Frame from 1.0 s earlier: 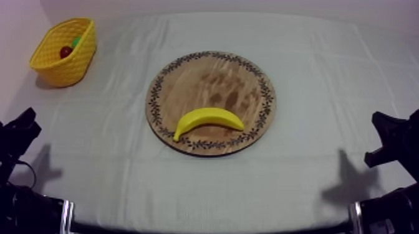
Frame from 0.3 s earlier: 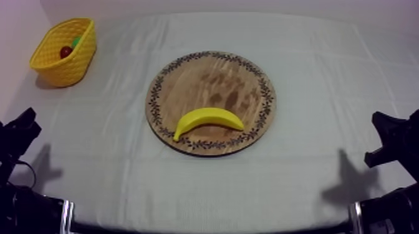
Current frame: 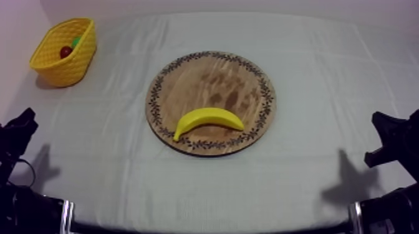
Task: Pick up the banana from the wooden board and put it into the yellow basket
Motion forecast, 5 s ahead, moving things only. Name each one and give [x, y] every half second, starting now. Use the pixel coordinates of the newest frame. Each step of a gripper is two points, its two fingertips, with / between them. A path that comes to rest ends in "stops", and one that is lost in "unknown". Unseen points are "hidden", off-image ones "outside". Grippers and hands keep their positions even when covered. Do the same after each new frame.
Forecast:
robot's left gripper: [30, 116]/[30, 116] [31, 117]/[31, 117] [27, 90]/[27, 90] [38, 45]/[38, 45] [104, 28]/[104, 28] [161, 57]/[161, 57] [168, 57]/[177, 78] [186, 73]/[197, 107] [195, 92]/[203, 123] [200, 103]/[208, 131] [204, 111]/[209, 128]

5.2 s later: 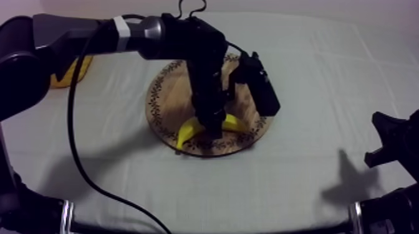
yellow banana: [211, 125] [173, 78] [117, 30] [72, 24] [53, 29] [55, 40] [59, 45] stops
robot's left gripper: [204, 113]/[208, 125] [178, 79]/[184, 90] [111, 29]/[121, 36] [61, 22]/[70, 25] [43, 28]/[52, 29] [33, 24]/[54, 27] [15, 16]/[33, 15] [2, 29]/[6, 28] [10, 66]/[11, 66] [31, 110]/[32, 110] [39, 122]/[39, 122]

